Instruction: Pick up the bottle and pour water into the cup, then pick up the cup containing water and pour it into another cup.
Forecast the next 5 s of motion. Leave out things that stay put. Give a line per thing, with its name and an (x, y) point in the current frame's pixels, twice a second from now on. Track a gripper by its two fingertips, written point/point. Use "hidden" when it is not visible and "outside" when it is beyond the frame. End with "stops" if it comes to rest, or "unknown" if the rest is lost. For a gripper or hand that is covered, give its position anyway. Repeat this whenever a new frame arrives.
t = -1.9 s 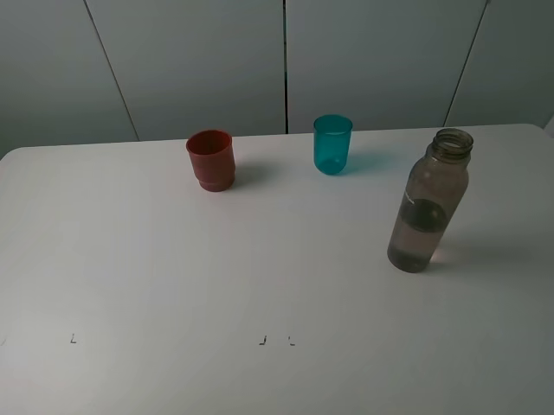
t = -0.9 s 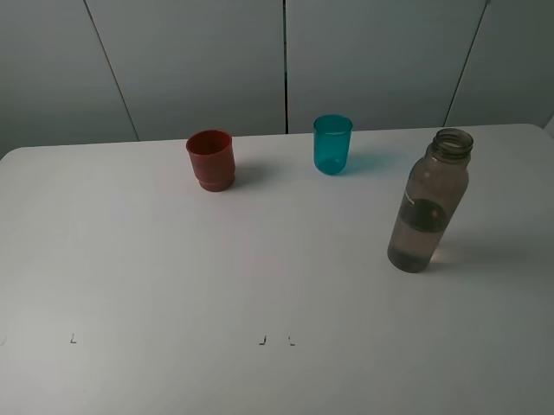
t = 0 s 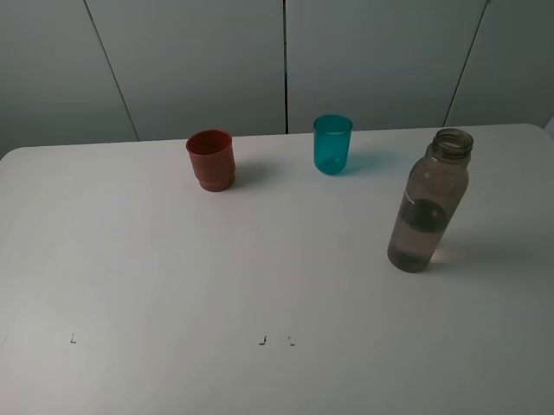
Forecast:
black robot gripper: outside outside outside outside (467, 234)/(540, 204) (444, 238)/(520, 215) (440, 243)/(517, 226) (441, 238)/(518, 222) (442, 235)/(518, 219) (429, 244)/(501, 225) (409, 245)/(476, 224)

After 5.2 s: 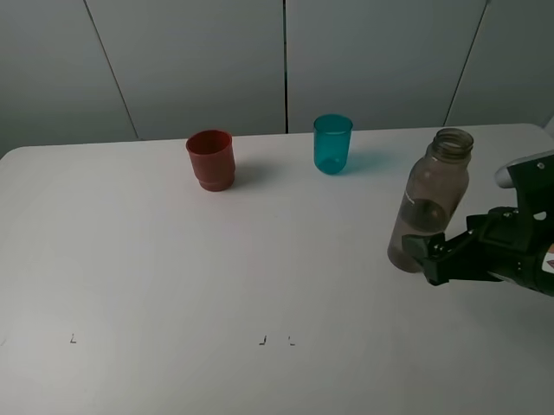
smoky transparent bottle: (429, 201) (429, 201) (429, 201) (429, 201) (429, 201) (429, 201) (429, 201) (427, 200) (420, 198) (419, 199) (422, 162)
black robot gripper: (403, 243)/(467, 222) (392, 238)/(455, 215) (390, 228)/(451, 206) (384, 223)/(445, 202) (381, 221)/(441, 201) (379, 215)/(439, 197) (378, 212)/(438, 195) (376, 209)/(434, 194) (383, 207)/(426, 195) (382, 208)/(425, 196) (384, 173)/(427, 163)

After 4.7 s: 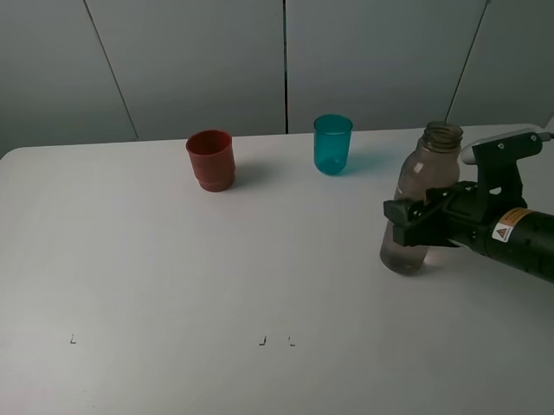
smoky transparent bottle: (421, 199) (422, 132) (422, 121) (421, 116) (412, 100) (396, 85) (385, 79) (383, 80) (381, 84) (379, 88) (378, 91)
black robot gripper: (384, 208)/(427, 196) (384, 146)/(428, 136) (382, 136)/(427, 126) (381, 131)/(426, 122) (375, 118)/(418, 111) (362, 107)/(405, 98) (357, 108)/(396, 91) (363, 116)/(394, 88) (366, 122)/(391, 88) (368, 128)/(387, 90) (374, 132)/(387, 92)

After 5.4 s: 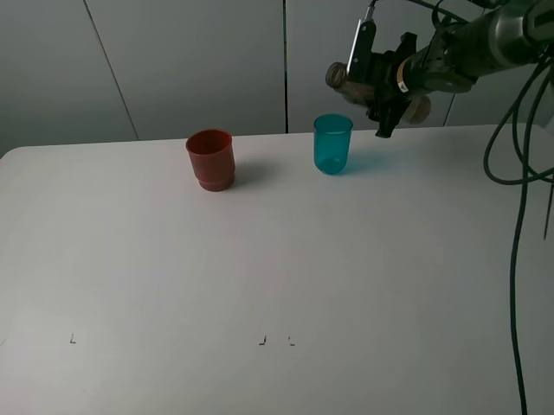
smoky transparent bottle: (378, 93) (387, 91) (387, 93) (387, 93) (387, 93) (386, 91) (386, 88) (386, 87) stops
black robot gripper: (380, 135)/(388, 92) (391, 133)/(397, 89) (396, 136)/(397, 91) (400, 135)/(397, 90) (403, 135)/(397, 90) (403, 134)/(396, 89) (406, 131)/(396, 86) (408, 130)/(396, 85) (409, 130)/(396, 85) (410, 129)/(396, 84) (412, 125)/(396, 81)

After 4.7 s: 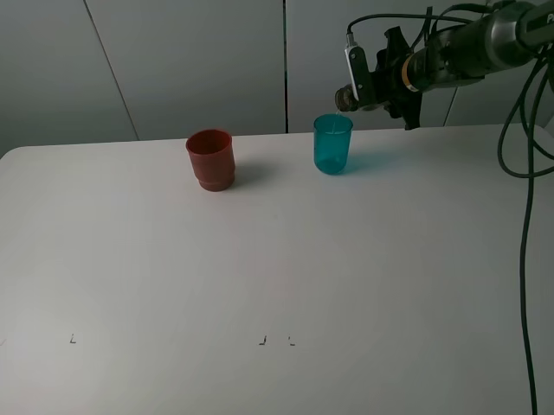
smoky transparent bottle: (386, 86) (386, 80) (386, 79) (386, 77) (387, 77) (387, 73) (386, 71) (384, 67) stops
black robot gripper: (411, 128)/(396, 84) (412, 123)/(396, 79) (413, 121)/(396, 77) (414, 120)/(396, 76) (416, 119)/(397, 75) (417, 115)/(397, 71) (417, 112)/(397, 69) (415, 108)/(394, 65) (414, 105)/(393, 63) stops

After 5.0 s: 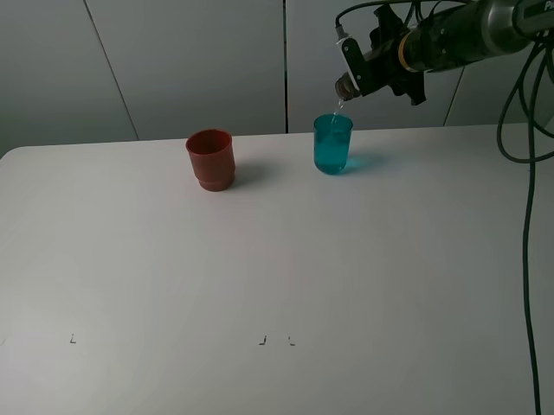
smoky transparent bottle: (384, 64) (384, 64) (383, 66) (384, 70) (398, 54) (397, 69) (413, 105) (435, 112) (457, 119) (476, 122) (493, 128)
black robot gripper: (417, 103)/(395, 62) (417, 103)/(395, 62) (412, 107)/(394, 64) (402, 112)/(395, 68) (386, 97)/(405, 59) (374, 105)/(408, 82) (383, 130)/(425, 117) (402, 131)/(444, 123) (421, 133)/(463, 129) (437, 135)/(481, 131) (450, 139)/(494, 136)

